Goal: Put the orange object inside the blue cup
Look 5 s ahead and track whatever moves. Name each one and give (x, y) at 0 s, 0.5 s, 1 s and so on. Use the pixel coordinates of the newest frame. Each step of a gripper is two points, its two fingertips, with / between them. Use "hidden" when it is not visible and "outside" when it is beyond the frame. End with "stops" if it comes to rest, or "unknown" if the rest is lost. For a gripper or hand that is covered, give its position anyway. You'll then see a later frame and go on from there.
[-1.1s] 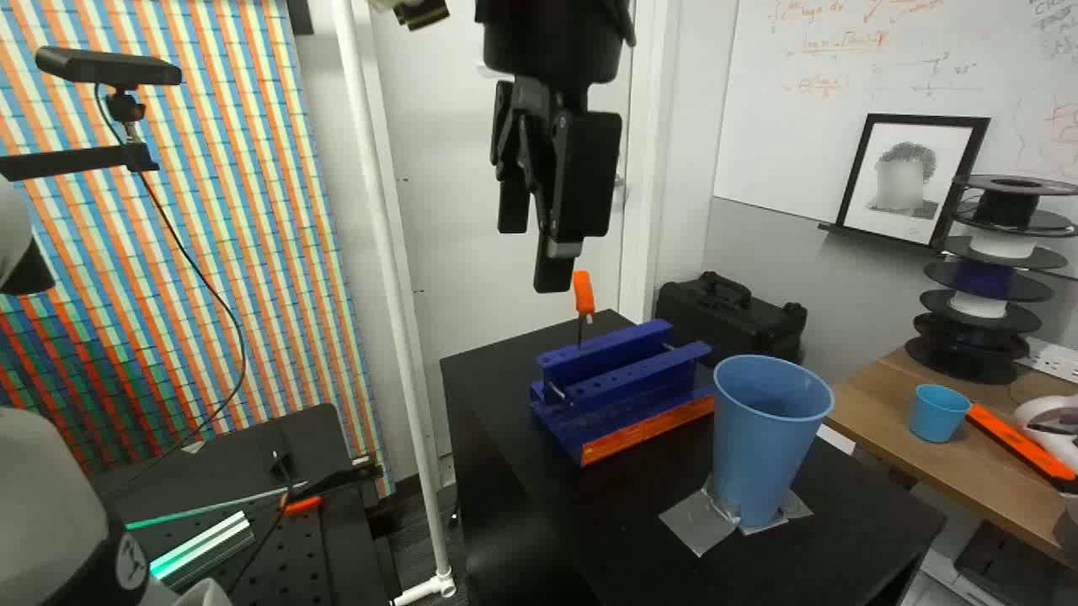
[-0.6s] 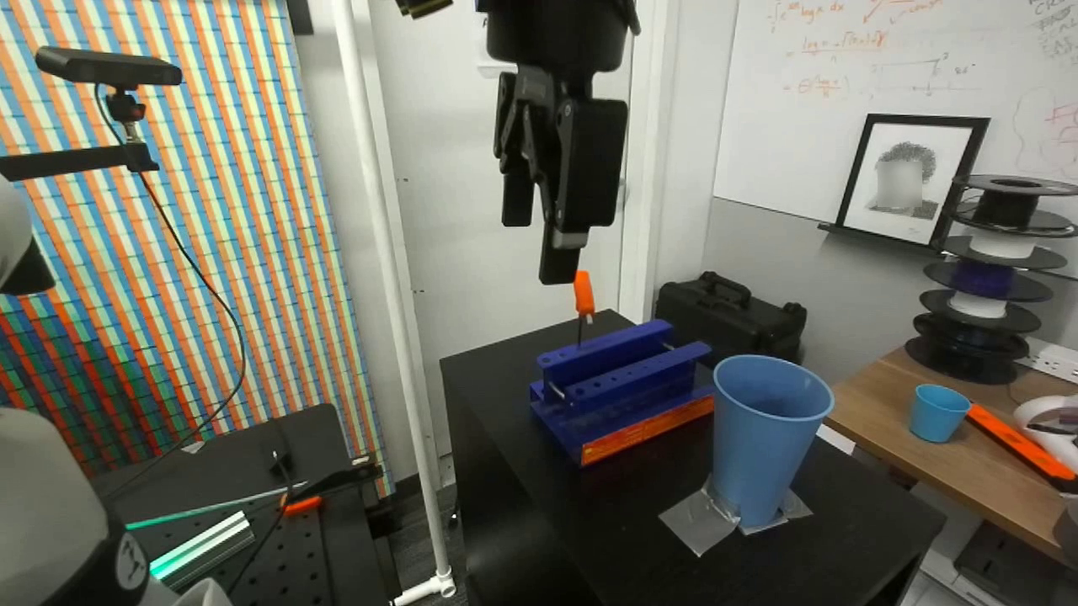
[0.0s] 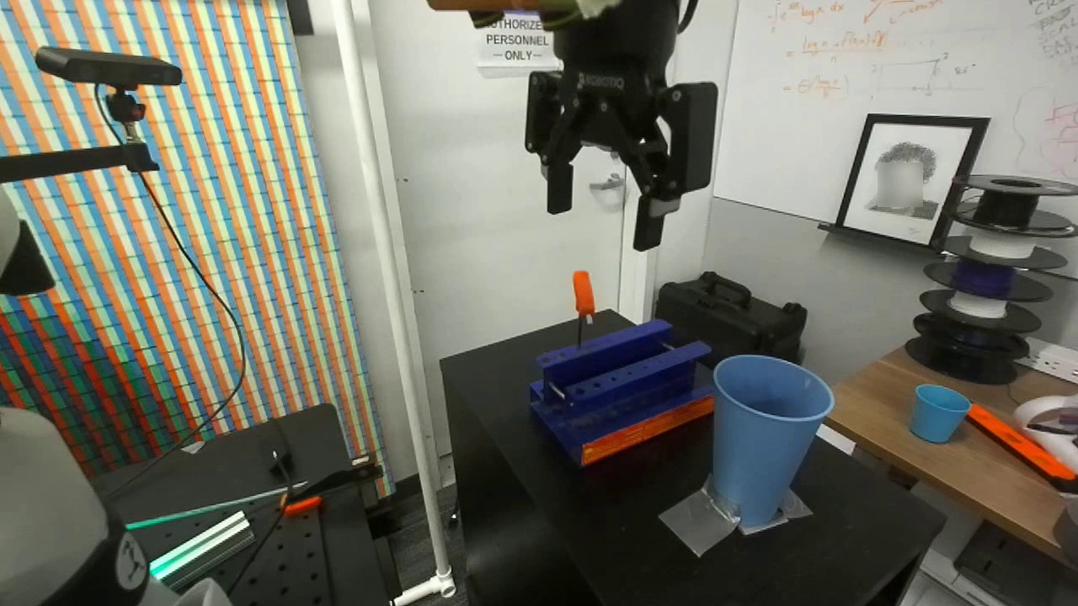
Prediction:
orange-handled hex key: (583, 311) (583, 311) (583, 311) (583, 311) (585, 311) (605, 309) (630, 260) (675, 174) (750, 136) (790, 227) (783, 330)
blue and orange tool rack: (623, 392) (623, 392) (623, 392) (623, 392) (625, 392) (641, 390) (656, 389) stops
gripper: (643, 250)/(561, 218) (677, 264)/(588, 241) (650, 266)/(568, 253) (625, 284)/(551, 277) (608, 314)/(572, 314) (612, 317)/(596, 317) (641, 270)/(623, 271) (685, 149)/(665, 154) (787, 131)/(770, 135) (812, 238)/(793, 239) (823, 293)/(769, 288)

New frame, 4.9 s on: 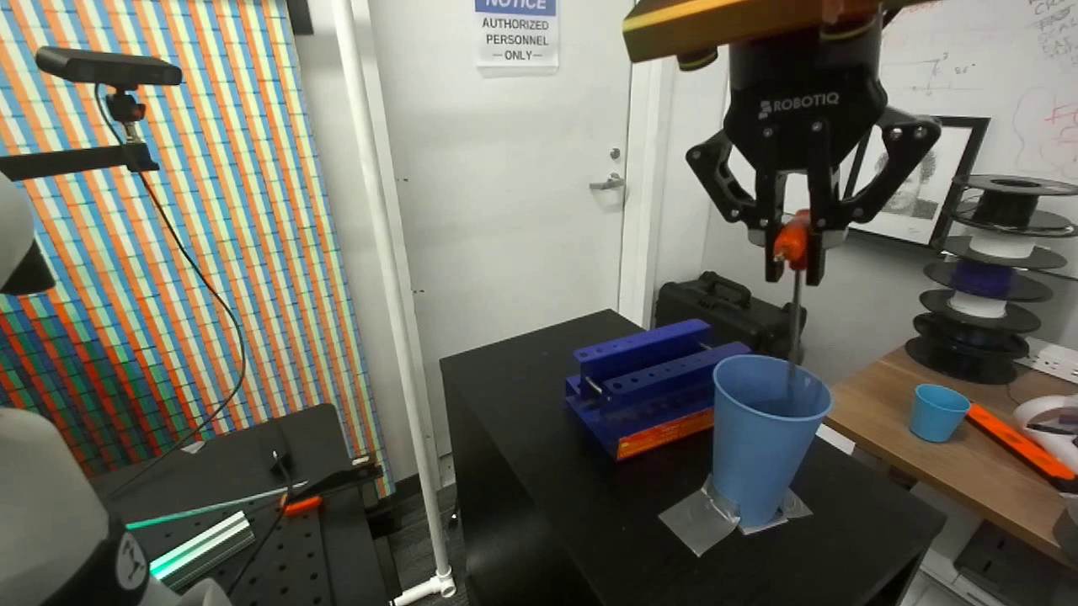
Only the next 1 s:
orange-handled hex key: (793, 293) (756, 424) (758, 424)
gripper: (813, 284)/(780, 282) (863, 290)/(745, 281) (881, 198)/(727, 199)

